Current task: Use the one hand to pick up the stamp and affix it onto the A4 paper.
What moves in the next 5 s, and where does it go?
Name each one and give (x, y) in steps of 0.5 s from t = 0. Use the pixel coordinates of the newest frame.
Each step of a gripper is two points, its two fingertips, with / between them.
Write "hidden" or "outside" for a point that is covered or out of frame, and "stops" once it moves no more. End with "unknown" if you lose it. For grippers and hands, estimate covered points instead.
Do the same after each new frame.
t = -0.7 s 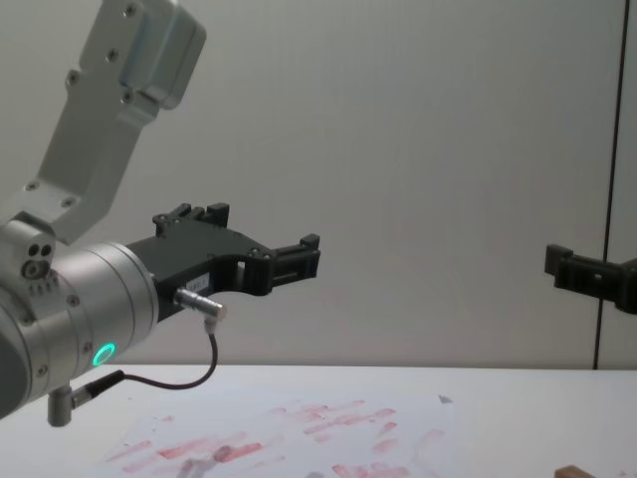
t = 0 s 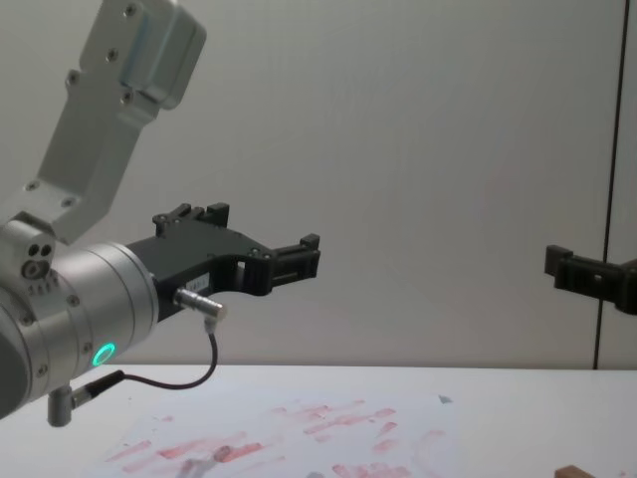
wooden stamp: (574, 475) (574, 475) (574, 475) (574, 475) (574, 475) (574, 475) (574, 475) (574, 475) (574, 475) (569, 475) (549, 439)
robot's right gripper: (547, 261)/(635, 245) (548, 262)/(635, 246) (578, 293)/outside (609, 375)/outside (594, 443)/outside outside outside/(629, 460) outside/(603, 470) outside outside (531, 447)/(549, 438)

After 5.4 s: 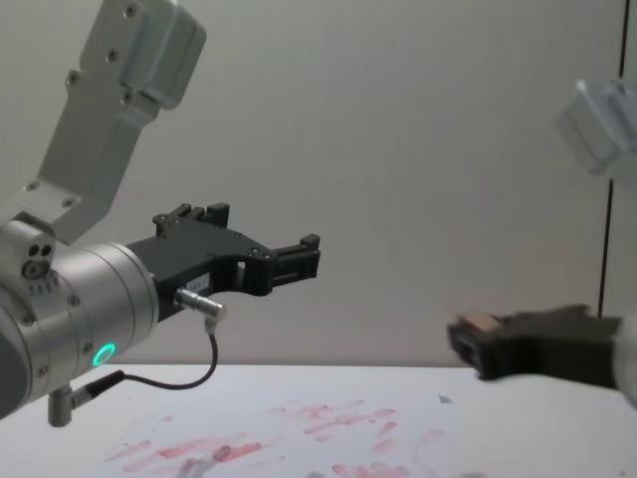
wooden stamp: (484, 344) (395, 348) (367, 414) (364, 464) (363, 472) (407, 430) (463, 377) (509, 377) (547, 413) (578, 441) hidden
white A4 paper with red marks: (288, 437) (288, 437) (288, 437) (290, 438) (295, 441) (302, 438) (310, 434) stops
robot's right gripper: (454, 339)/(473, 332) (358, 336)/(376, 328) (346, 418)/(362, 406) outside/(355, 466) outside (356, 448)/(373, 438) (414, 350)/(432, 345) (508, 371)/(528, 366) (547, 411)/(567, 404) (550, 449)/(569, 440) (547, 472)/(568, 461)

